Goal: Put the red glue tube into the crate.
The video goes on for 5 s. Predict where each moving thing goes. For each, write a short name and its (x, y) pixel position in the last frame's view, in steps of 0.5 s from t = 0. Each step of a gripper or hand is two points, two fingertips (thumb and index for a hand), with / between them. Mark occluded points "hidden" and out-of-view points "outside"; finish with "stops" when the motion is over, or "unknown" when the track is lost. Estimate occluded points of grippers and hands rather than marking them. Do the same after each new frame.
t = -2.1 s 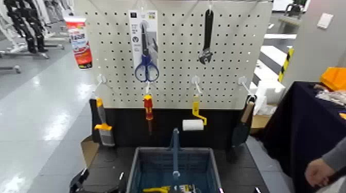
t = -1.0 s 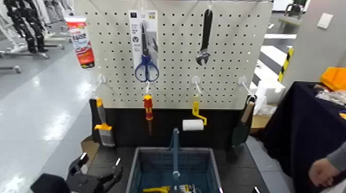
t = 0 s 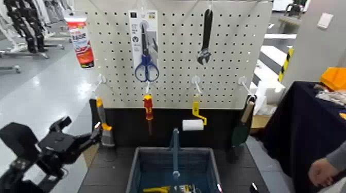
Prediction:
red glue tube: (82, 47) (82, 47) (82, 47) (82, 47) (82, 47) (82, 47) (84, 46) (83, 43) (80, 37) (79, 22) (103, 30)
left gripper: (68, 119)/(99, 125) (57, 99)/(88, 107) (58, 81)/(86, 93) (61, 65)/(85, 79) (70, 52)/(92, 66) (72, 47)/(97, 61) (78, 50)/(97, 54) (80, 47)/(95, 48) (77, 41)/(91, 42) (77, 25)/(92, 26) (101, 33)/(115, 34)
right gripper: (218, 185)/(253, 184) (216, 182)/(250, 181) (214, 180)/(247, 178) (211, 178)/(244, 176) (210, 177)/(241, 175) (208, 176)/(239, 174) (208, 177)/(238, 174) (207, 177)/(237, 174) stops

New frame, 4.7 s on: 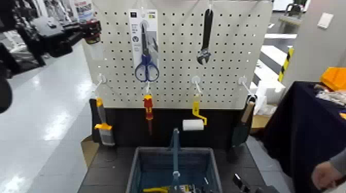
red glue tube: (88, 22) (113, 36) (135, 68) (148, 99) (153, 125) (156, 142) (159, 150) (160, 155) (161, 157) (161, 161) (158, 174)
left gripper: (86, 24)/(100, 25) (111, 38)/(125, 40) (134, 74)/(146, 75) (146, 103)/(159, 104) (150, 128)/(162, 130) (152, 144)/(163, 146) (155, 152)/(166, 154) (156, 157)/(168, 159) (157, 160)/(168, 162) (157, 163)/(169, 165) (151, 157)/(170, 166)

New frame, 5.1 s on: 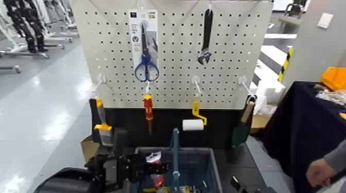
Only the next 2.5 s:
red glue tube: (157, 177) (154, 174) (150, 172) stops
left gripper: (150, 155)/(171, 167) (145, 140)/(167, 156) (141, 126)/(164, 144) (114, 136)/(145, 151) (97, 159)/(132, 167) (94, 169)/(129, 177)
right gripper: (203, 181)/(234, 177) (204, 181)/(234, 178) (204, 181)/(234, 178) (207, 182)/(238, 179) (213, 184)/(245, 181) (218, 187)/(252, 184)
human hand: (314, 184)/(308, 180) (310, 185)/(305, 181) (307, 186)/(302, 182) (300, 184)/(294, 180) (263, 167)/(256, 164) (168, 135)/(162, 130)

